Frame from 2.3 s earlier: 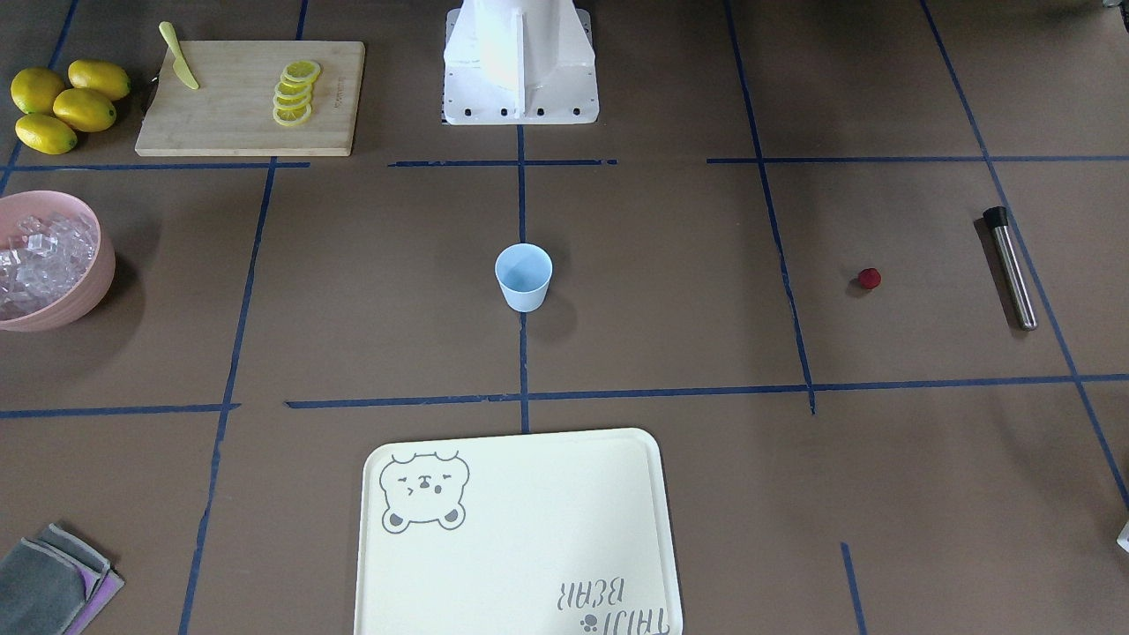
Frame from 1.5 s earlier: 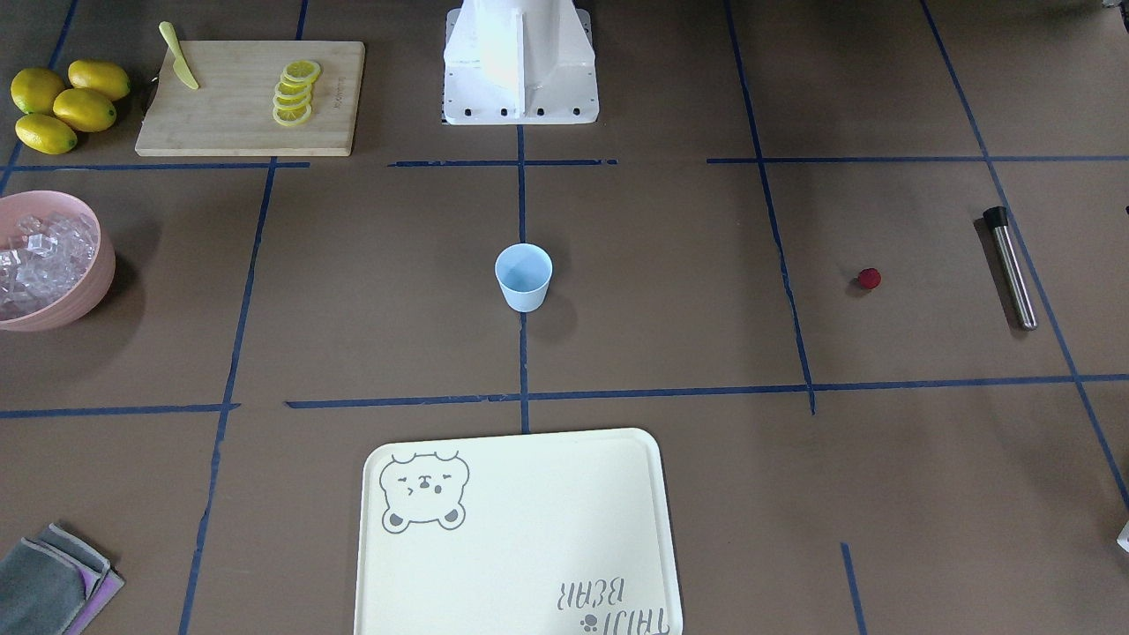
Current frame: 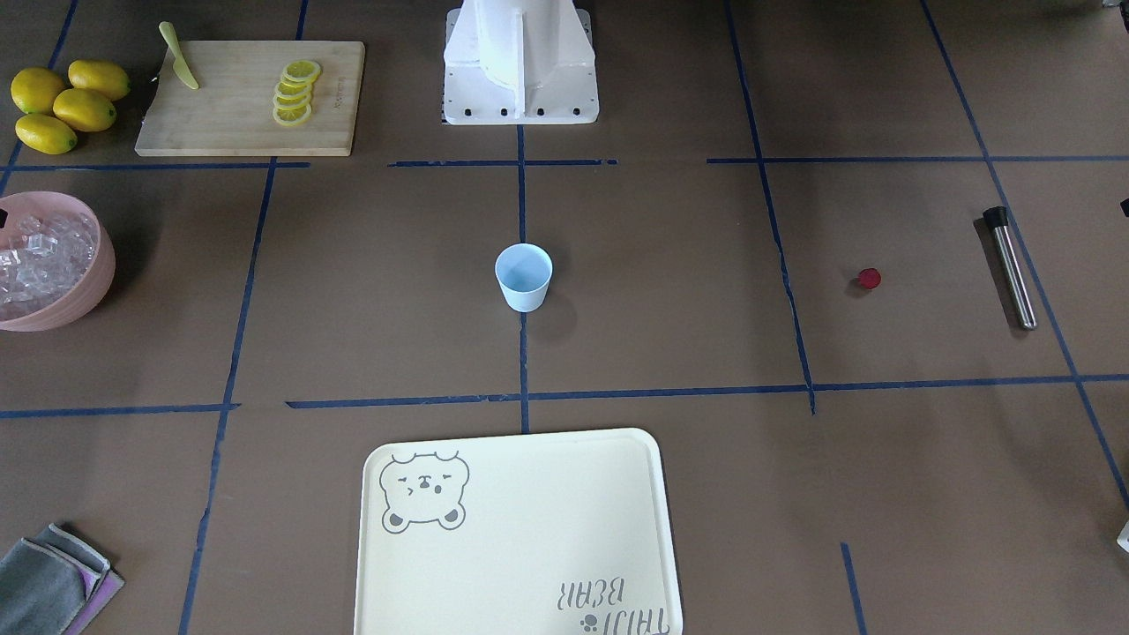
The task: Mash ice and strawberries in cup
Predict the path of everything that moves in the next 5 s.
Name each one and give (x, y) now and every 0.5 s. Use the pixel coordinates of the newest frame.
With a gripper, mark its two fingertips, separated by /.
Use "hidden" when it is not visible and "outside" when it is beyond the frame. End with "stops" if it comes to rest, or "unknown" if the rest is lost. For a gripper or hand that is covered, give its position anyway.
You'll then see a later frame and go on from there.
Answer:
first clear ice cube: (51, 242) (51, 242) (51, 242) (51, 242) (51, 242) (51, 242) (101, 240) (234, 234) (367, 228) (447, 237) (482, 257)
robot's right gripper: (4, 222)/outside (39, 219)/outside (75, 240)/(26, 219) (74, 247)/(23, 226) (68, 250)/(26, 231) (57, 247)/(41, 240) (65, 239)/(52, 234) (138, 235)/(126, 231) (356, 222)/(345, 217) (505, 227)/(494, 221) (537, 240)/(526, 234)

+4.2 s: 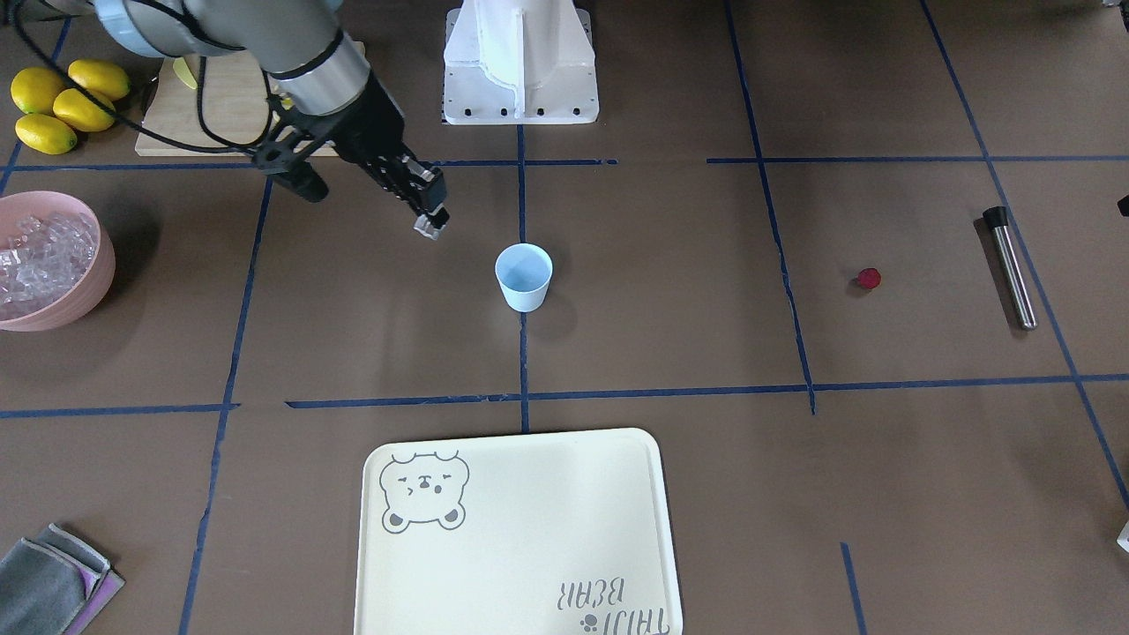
first clear ice cube: (427, 226) (463, 246) (498, 266) (527, 282) hidden hidden hidden hidden hidden hidden hidden
robot's right gripper: (438, 221)/(426, 216) (531, 233)/(520, 227) (537, 243)/(526, 237) (551, 245)/(517, 227) (462, 232)/(410, 210) (238, 227)/(177, 216) (126, 214)/(50, 222) (83, 223)/(4, 239) (70, 236)/outside (72, 255)/outside (68, 261)/outside

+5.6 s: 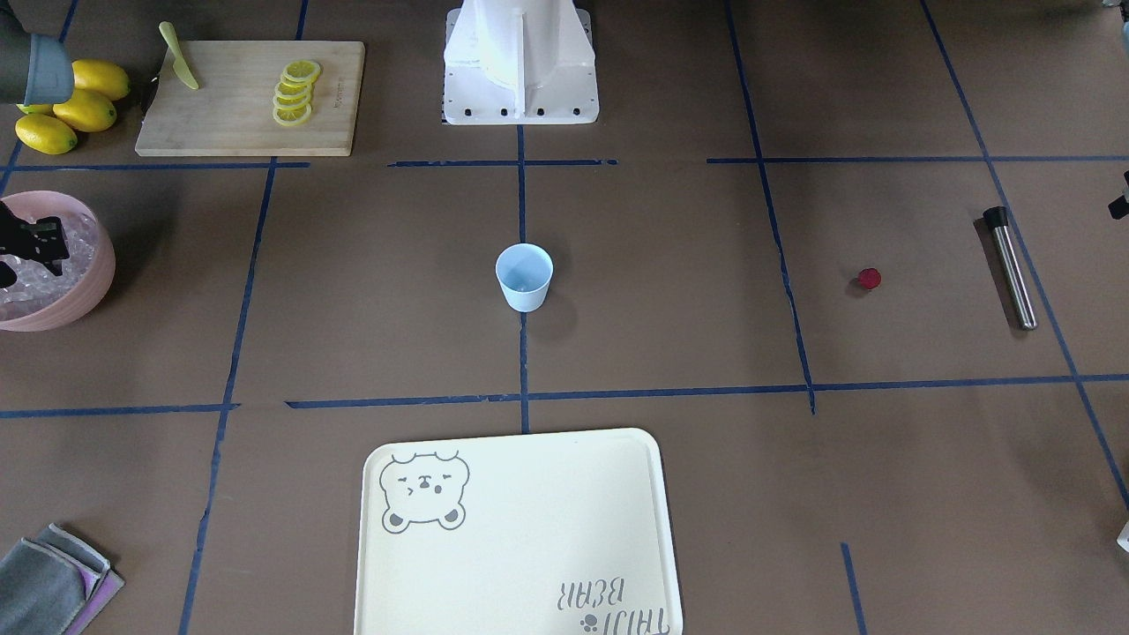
second clear ice cube: (35, 272) (63, 264) (95, 256) (274, 249) (452, 241) (501, 250) (512, 263) (524, 276) stops
robot's right gripper: (63, 268)/(3, 279) (45, 274)/(26, 278) (116, 252)/(98, 255) (332, 220)/(316, 221) (488, 234)/(473, 234) (531, 256)/(516, 255) (539, 258)/(507, 257) (507, 250)/(447, 249) (281, 219)/(220, 220) (106, 206)/(39, 214) (42, 232)/outside

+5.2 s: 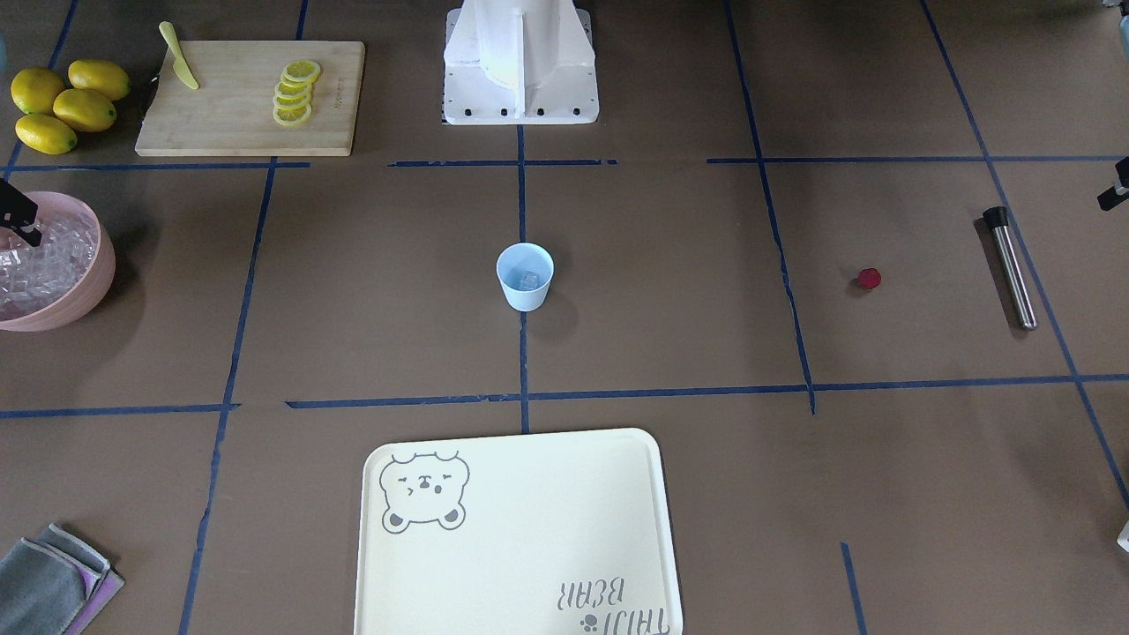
third clear ice cube: (12, 258) (12, 258) (31, 256) (89, 250) (148, 245) (258, 248) (383, 253) (509, 259) (517, 266) (521, 274) (525, 281)
robot's left gripper: outside/(1103, 206) outside/(1101, 202) outside/(1095, 198) outside/(1094, 196) outside/(1090, 194) outside/(1089, 195) outside/(1089, 195) outside/(1089, 195) outside/(1090, 196) outside/(1079, 198) (1108, 226)/(1053, 210)
robot's right gripper: (37, 242)/outside (35, 254)/outside (18, 262)/(1, 264) (15, 256)/outside (124, 248)/(110, 249) (369, 240)/(356, 239) (508, 255)/(495, 252) (524, 258)/(511, 256) (536, 256)/(503, 250) (546, 251)/(491, 242) (455, 243)/(402, 233)

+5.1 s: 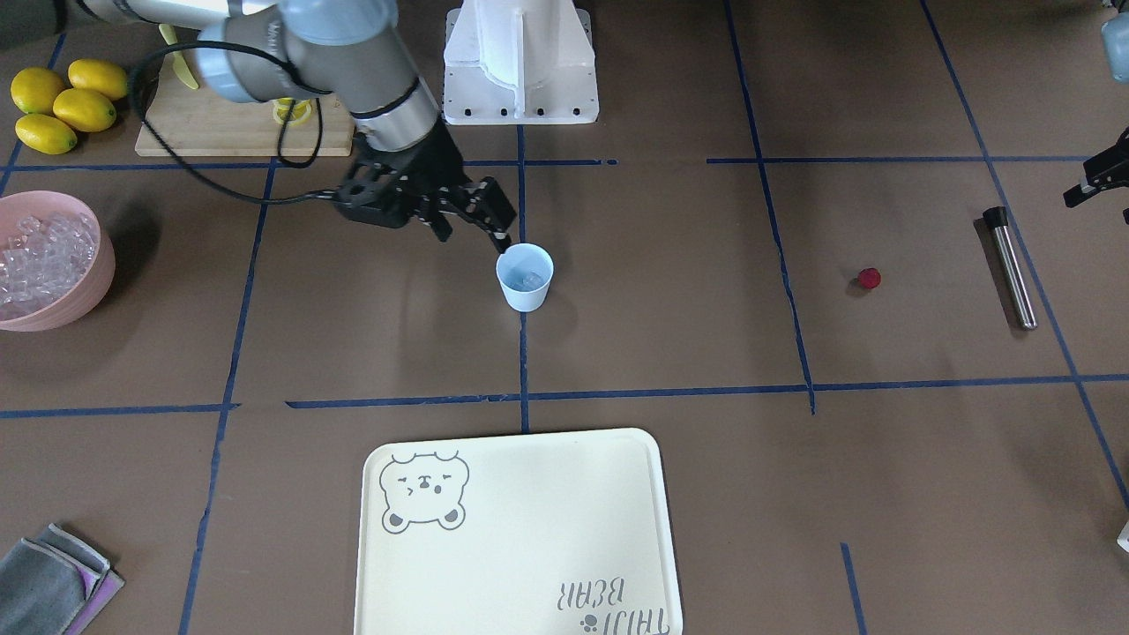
red strawberry: (868, 279) (868, 279) (868, 279) (868, 279) (868, 279) (866, 279) (846, 278) (720, 264) (593, 251) (534, 248) (528, 264)
robot's left gripper: (1098, 231)/(1042, 215) (993, 264)/(935, 258) (916, 273)/(859, 271) (899, 275)/(842, 275) (893, 280)/(838, 279) (870, 285)/(845, 284) (834, 283)/(815, 282) (681, 272)/(662, 269) (559, 255)/(539, 251) (535, 260)/(514, 256) (544, 265)/(509, 258)
robot's right gripper: (425, 239)/(371, 230) (157, 203)/(100, 203) (6, 180)/outside outside stops

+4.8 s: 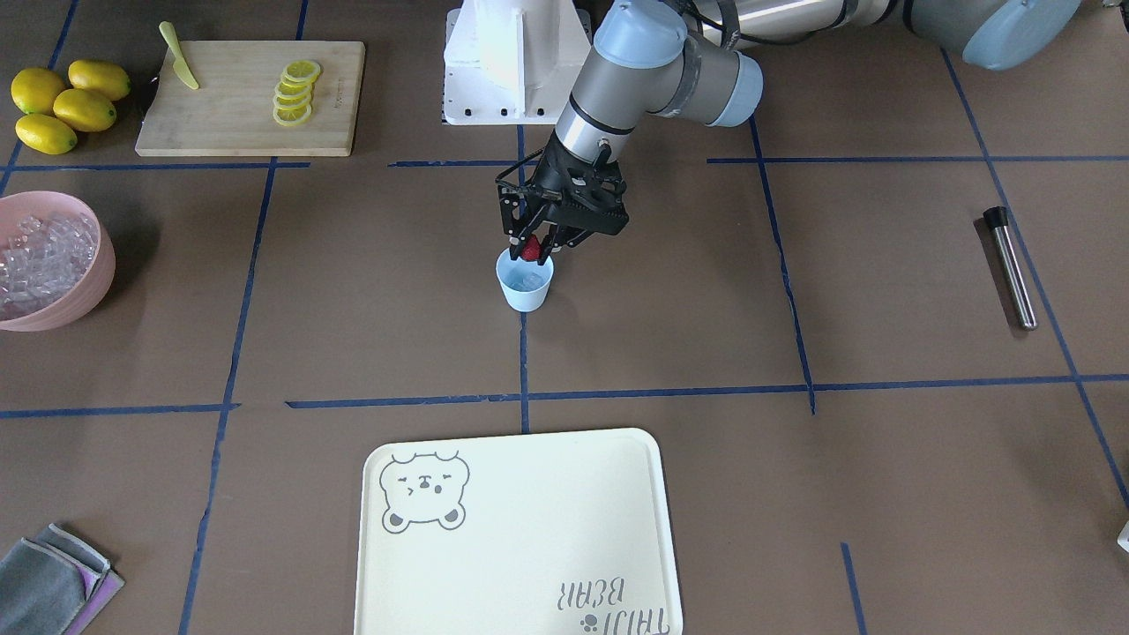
red strawberry: (531, 250) (525, 282) stops
steel muddler with black tip: (1011, 266) (1011, 266) (1011, 266) (1011, 266) (1011, 266) (1011, 266) (1011, 266) (1011, 266) (974, 265) (882, 262) (790, 259)
robot's left gripper: (536, 261)/(513, 257) (567, 269)/(509, 257) (706, 295)/(645, 280) (941, 291)/(882, 278) (1046, 285)/(989, 278) (1055, 282)/(1000, 279) (1054, 286)/(999, 285) (1051, 297)/(999, 295) (1040, 303)/(1001, 302) (1010, 313)/(993, 311) (853, 310)/(836, 302)

